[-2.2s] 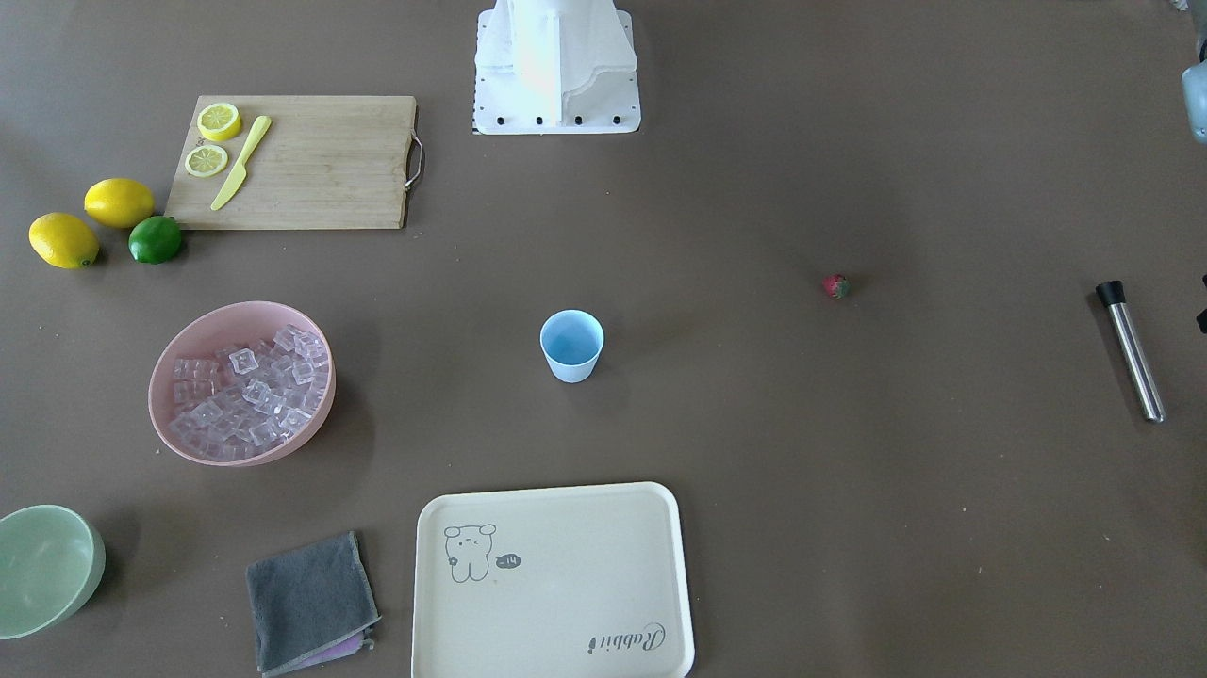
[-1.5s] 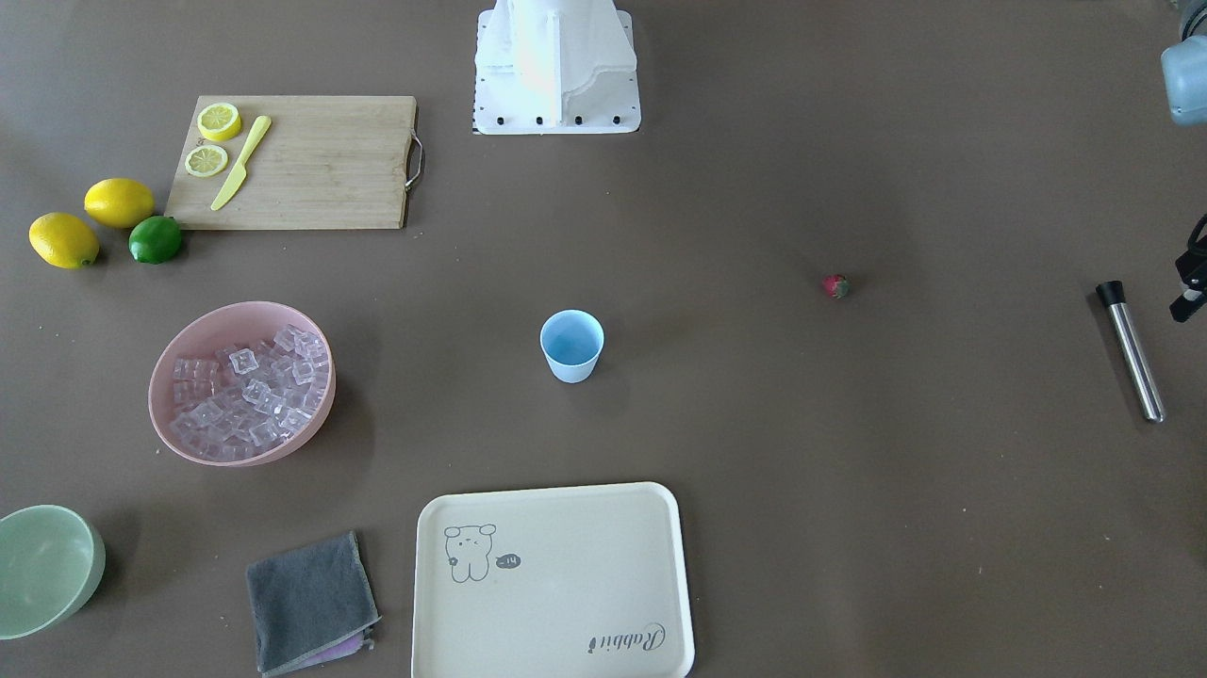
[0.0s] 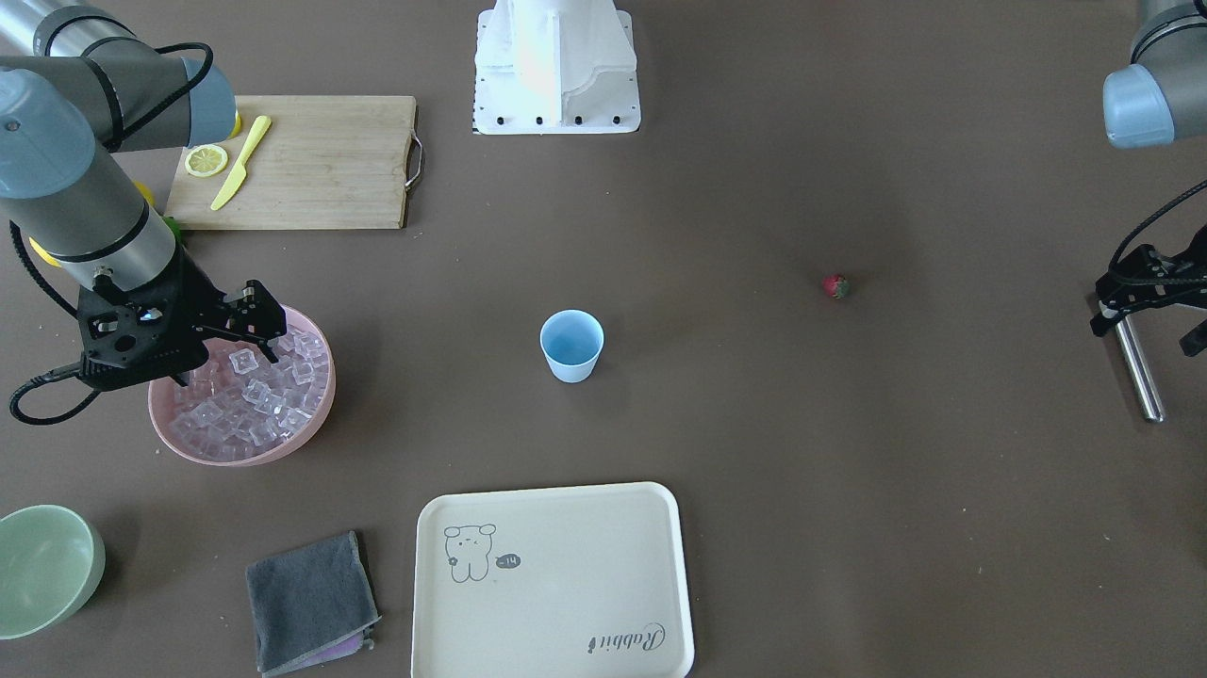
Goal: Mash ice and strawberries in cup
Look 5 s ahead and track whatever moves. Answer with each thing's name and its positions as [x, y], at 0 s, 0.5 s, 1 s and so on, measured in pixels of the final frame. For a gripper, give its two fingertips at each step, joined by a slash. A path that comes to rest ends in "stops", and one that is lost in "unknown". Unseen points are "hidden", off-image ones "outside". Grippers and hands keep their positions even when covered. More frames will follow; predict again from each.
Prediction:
clear ice cube: [243, 360] [243, 360] [243, 360] [242, 360] [239, 362] [236, 363] [230, 360] [249, 356] [395, 357] [542, 358] [578, 350]
robot's left gripper: [1185, 350]/[1100, 331] [1168, 373]/[1090, 354] [1159, 372]/[1083, 355] [1160, 370]/[1084, 353] [1160, 368]/[1083, 350] [1159, 368]/[1082, 350] [1159, 367]/[1082, 349] [1159, 366]/[1083, 348] [1162, 364]/[1086, 345] [1164, 370]/[1087, 352] [1152, 372]/[1076, 353]
robot's right gripper: [274, 357]/[192, 378] [256, 366]/[178, 385] [281, 355]/[207, 377] [283, 351]/[215, 375] [277, 352]/[214, 373] [259, 359]/[225, 370] [244, 363]/[224, 369] [252, 354]/[229, 361] [397, 333]/[373, 339] [571, 357]/[548, 361] [598, 367]/[577, 371]

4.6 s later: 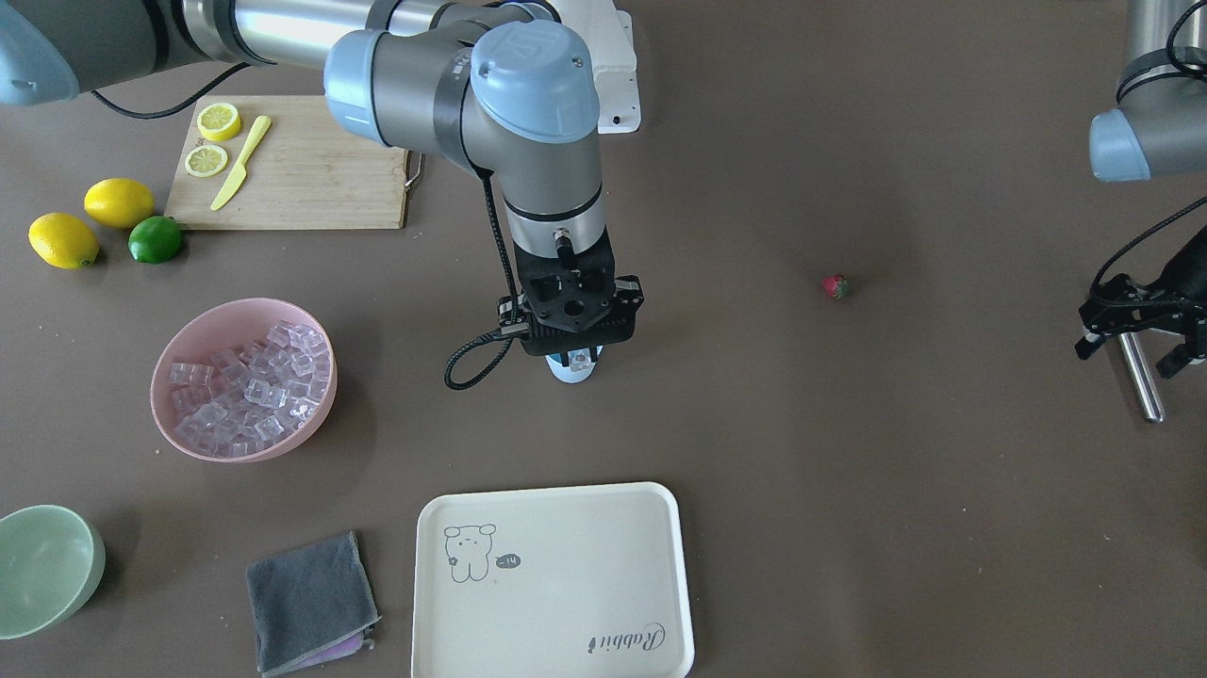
robot's right gripper: [591, 360]/[568, 364] [596, 364]/[575, 367] [586, 342]/[566, 345] [577, 335]/[558, 338] [585, 333]/[563, 338] [593, 338]/[545, 347] [452, 380]/[399, 391] [323, 418]/[272, 444] [310, 420]/[265, 449] [314, 403]/[271, 432] [315, 394]/[273, 423]

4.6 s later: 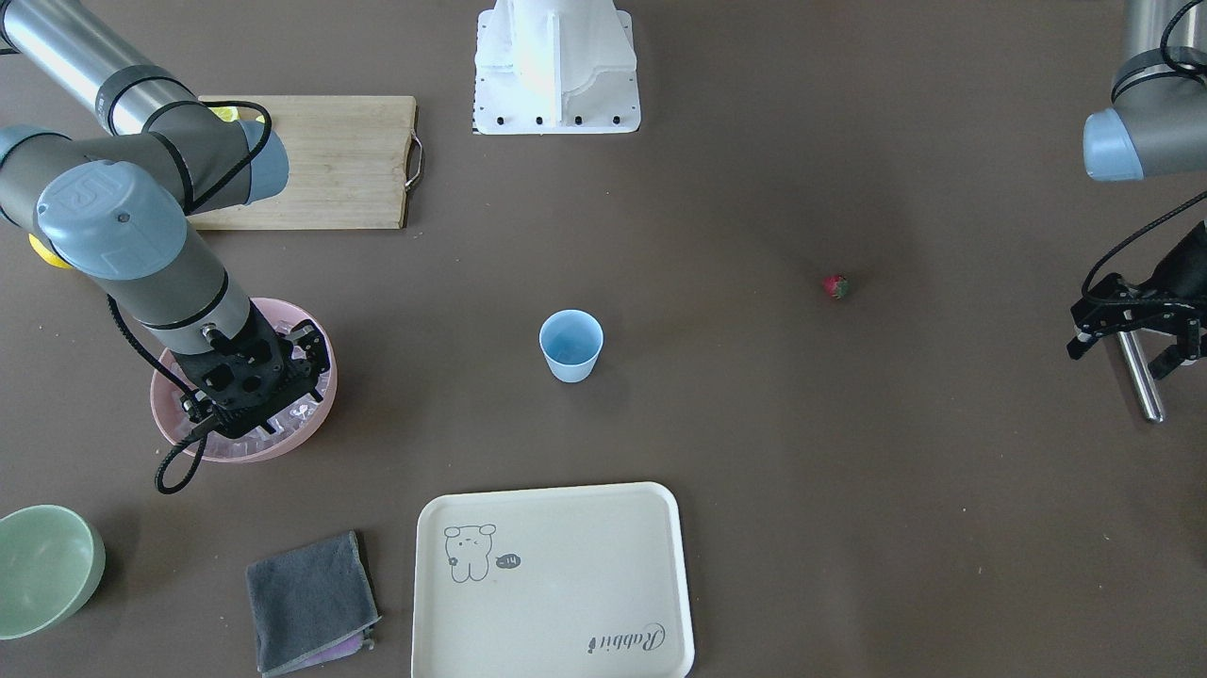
clear ice cube: [302, 407] [302, 406] [302, 405] [296, 402] [275, 394] [320, 378] [476, 352] [599, 331] [588, 329] [576, 327] [569, 336]
robot's right gripper: [316, 400]/[273, 428] [318, 393]/[276, 421] [322, 393]/[287, 417] [311, 402]/[294, 413] [280, 397]/[261, 408] [376, 351]/[356, 360] [556, 334]/[536, 339] [609, 329]/[590, 333] [577, 336]/[560, 340] [576, 329]/[558, 333] [579, 326]/[561, 330]

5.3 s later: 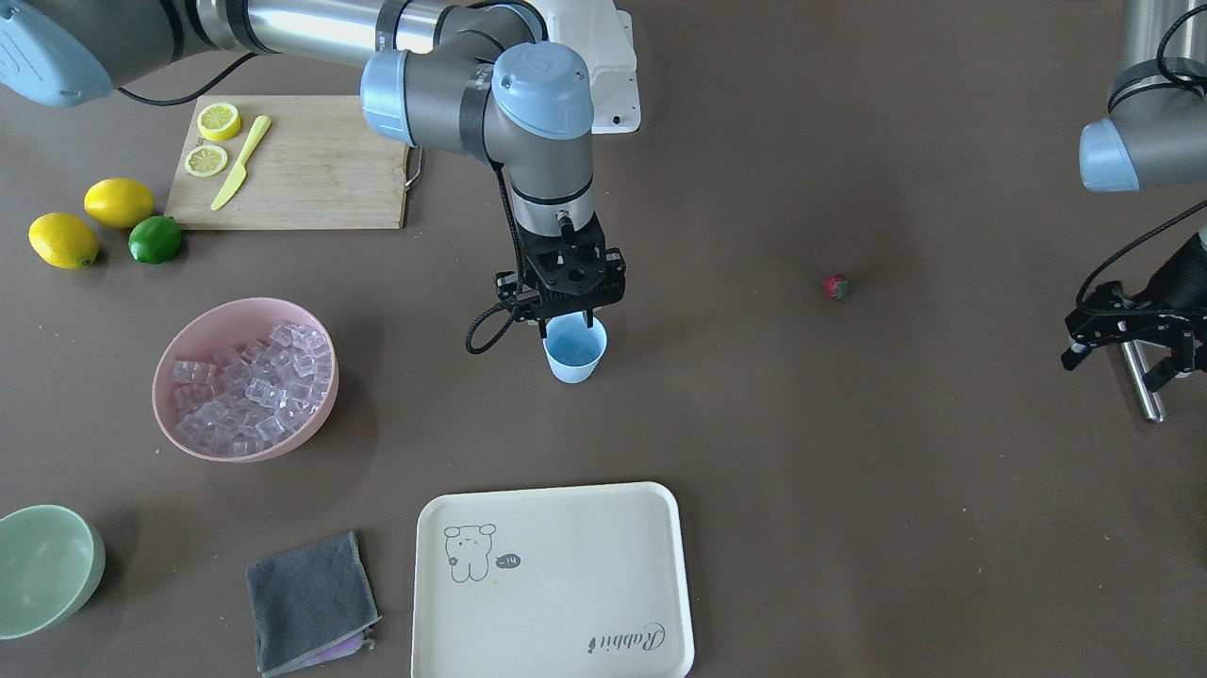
robot's right gripper: [586, 327]/[549, 336] [523, 341]/[454, 356] [355, 359]/[290, 382] [275, 350]/[221, 386] [274, 343]/[224, 383] [280, 346]/[228, 395] [279, 370]/[236, 414] [271, 378]/[235, 414] [272, 378]/[234, 416] [267, 386]/[243, 410] [259, 391]/[242, 406]

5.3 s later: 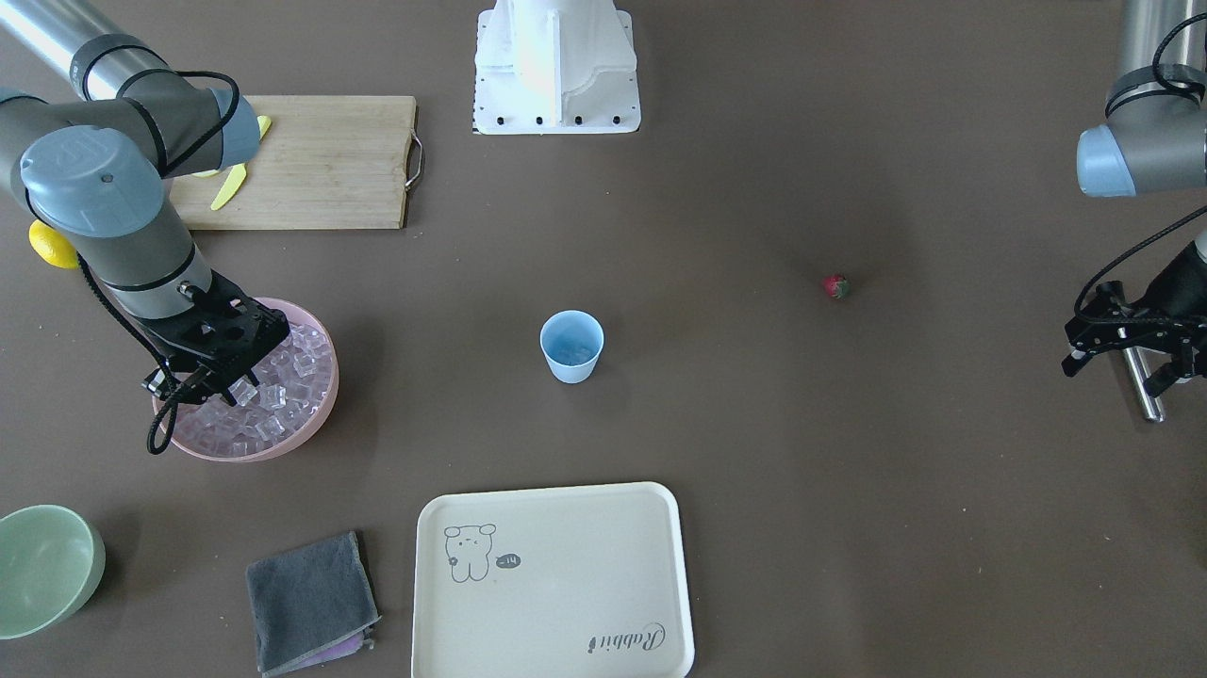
clear ice cube: [243, 392] [352, 375] [461, 359] [570, 343] stops
robot's left gripper: [1145, 390]/[1068, 370] [1145, 390]/[1068, 371] [1128, 393]/[1052, 374] [1115, 394]/[1040, 374] [1114, 394]/[1038, 373] [1111, 390]/[1035, 369] [1039, 356]/[967, 337] [863, 299]/[800, 285] [870, 273]/[810, 263] [874, 279]/[815, 272] [865, 286]/[814, 279]
robot's right gripper: [253, 379]/[234, 395] [402, 367]/[379, 378] [556, 342]/[533, 348] [580, 341]/[559, 347] [585, 334]/[564, 339] [590, 333]/[558, 342] [563, 352]/[489, 373] [329, 397]/[238, 431] [245, 408]/[149, 444] [240, 403]/[143, 438] [238, 396]/[143, 431]

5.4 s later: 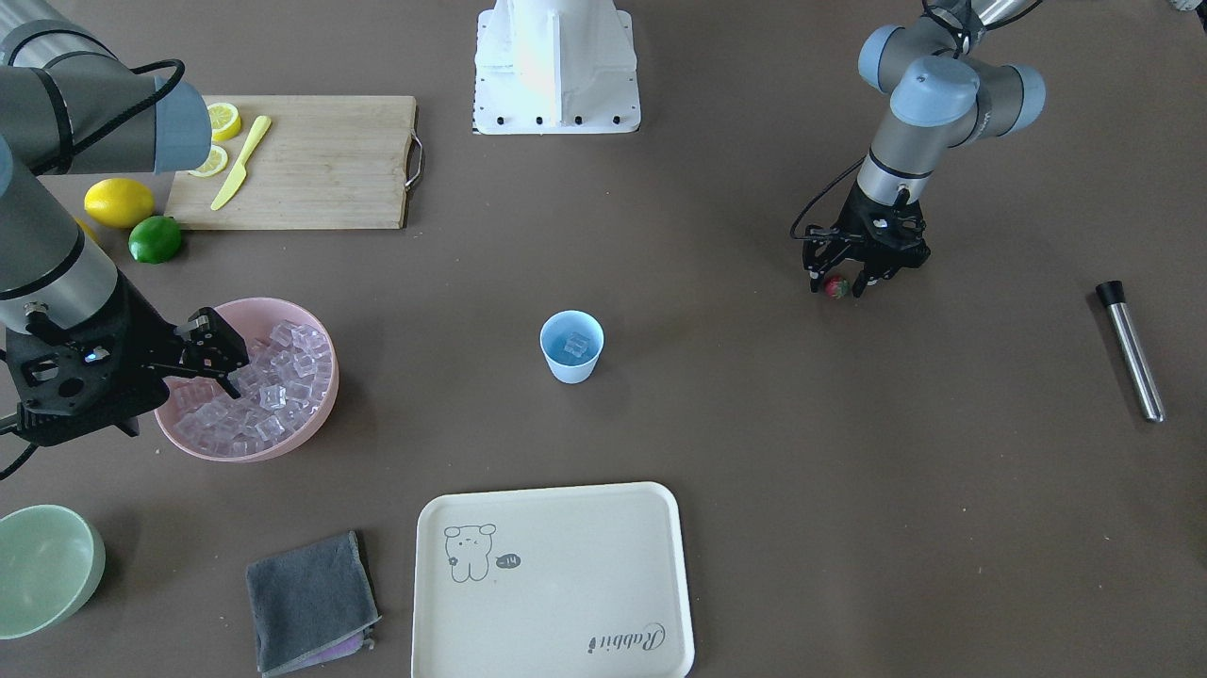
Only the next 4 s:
red strawberry: [835, 286] [835, 286] [754, 309] [665, 334] [591, 353] [585, 349] [579, 344] [575, 350] [571, 358]
robot's left gripper: [855, 290]/[816, 285] [844, 289]/[822, 286] [824, 287]/[800, 284] [685, 318]/[657, 315] [600, 361]/[572, 359] [580, 348]/[553, 347] [589, 346]/[562, 345] [599, 342]/[561, 340] [658, 340]/[591, 336]
robot's right gripper: [233, 394]/[139, 428] [230, 392]/[136, 426] [230, 390]/[136, 423] [229, 388]/[136, 422] [224, 381]/[131, 414] [211, 365]/[120, 398] [198, 359]/[107, 392] [201, 359]/[110, 393] [143, 366]/[48, 404]

